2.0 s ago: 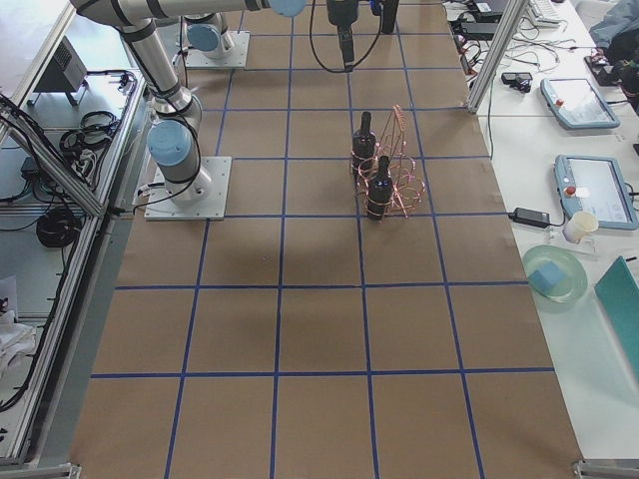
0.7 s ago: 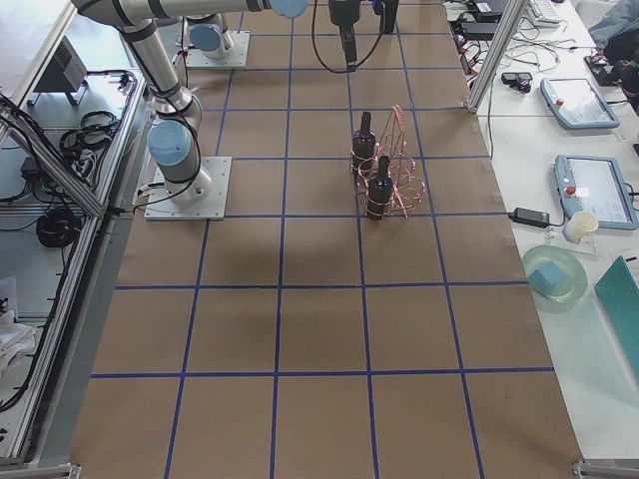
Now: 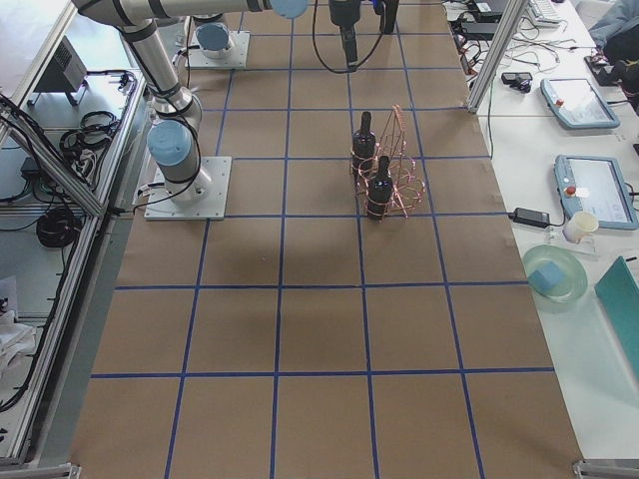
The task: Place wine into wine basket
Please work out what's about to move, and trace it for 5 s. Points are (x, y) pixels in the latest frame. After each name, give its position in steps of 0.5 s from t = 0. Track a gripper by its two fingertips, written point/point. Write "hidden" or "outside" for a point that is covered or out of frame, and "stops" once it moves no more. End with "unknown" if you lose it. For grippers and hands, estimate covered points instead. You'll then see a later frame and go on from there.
dark wine bottle: (389, 10) (389, 10) (389, 10) (389, 10) (389, 10) (389, 10) (389, 10) (388, 10) (387, 9) (385, 10) (378, 27)
robot's left gripper: outside outside outside outside outside outside outside outside outside outside outside/(378, 2)

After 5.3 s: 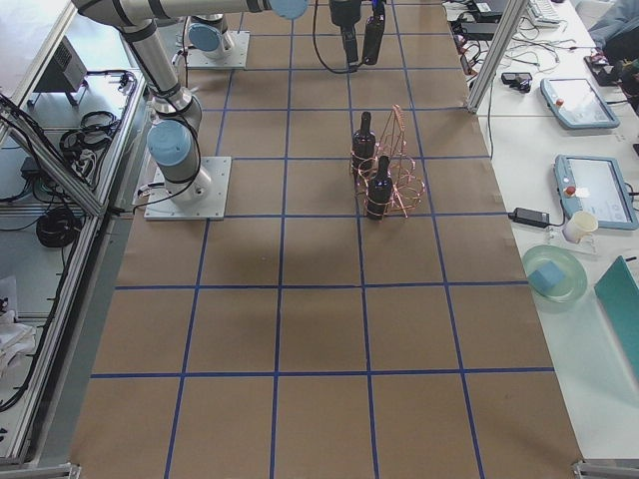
dark wine bottle: (374, 37) (357, 57) (343, 72) (337, 77) stops
robot's left gripper: (372, 7)/(373, 11) (356, 30)/(356, 34) (343, 43)/(342, 47) (337, 47)/(336, 52) (337, 46)/(336, 52) (345, 25)/(343, 38) outside outside outside outside outside
robot's right gripper: (350, 54)/(353, 74) (350, 55)/(353, 74) (351, 59)/(354, 78) (351, 59)/(353, 79) (351, 58)/(354, 78) (349, 51)/(352, 71) (344, 34)/(345, 55) (350, 17)/(347, 36) (347, 22)/(342, 38) (340, 38)/(336, 53) (335, 44)/(331, 59)

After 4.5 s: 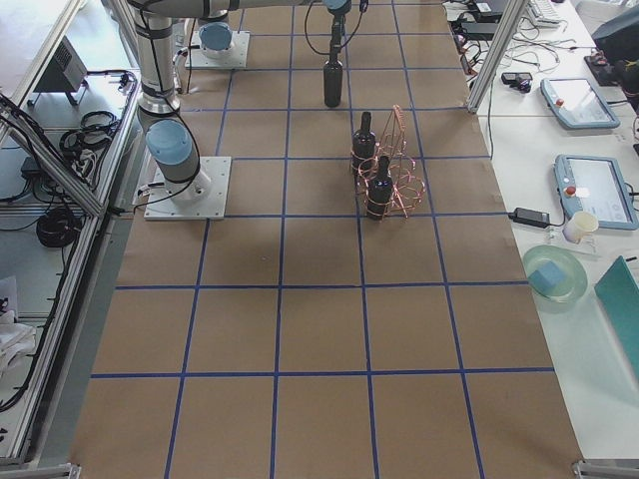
dark wine bottle: (332, 78) (332, 78) (332, 78) (332, 78) (333, 75) (328, 78) (320, 83) (338, 97) (355, 111) (366, 123) (378, 134)
robot's right gripper: (340, 37)/(336, 53) (335, 43)/(332, 59) (334, 47)/(331, 60) (334, 50)/(332, 58) (334, 50)/(333, 55) (334, 46)/(333, 51) (323, 51)/(324, 57) (327, 64)/(328, 71) (363, 81)/(366, 88) (376, 96)/(380, 104) (382, 106)/(386, 114)

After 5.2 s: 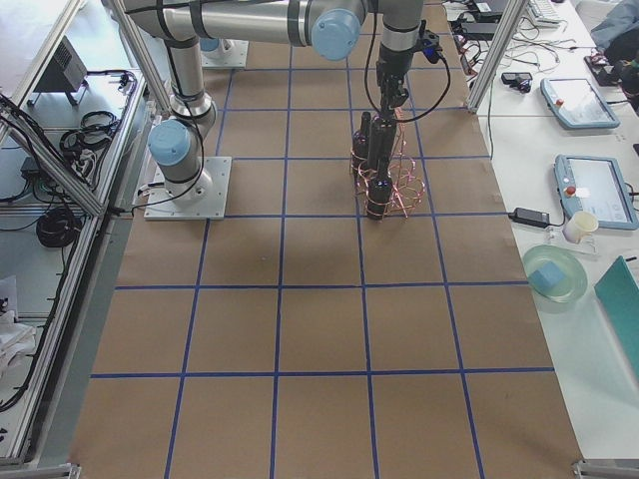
dark wine bottle: (381, 138) (381, 141) (381, 144) (380, 147) (379, 152) (377, 160) (376, 166) (375, 167) stops
robot's right gripper: (384, 108)/(388, 116) (383, 114)/(387, 122) (381, 116)/(385, 124) (383, 120)/(387, 129) (382, 126)/(386, 134) (380, 133)/(383, 142) (380, 142)/(383, 150) (377, 144)/(380, 152) (384, 130)/(393, 149) (367, 80)/(376, 101) (344, 48)/(348, 69)

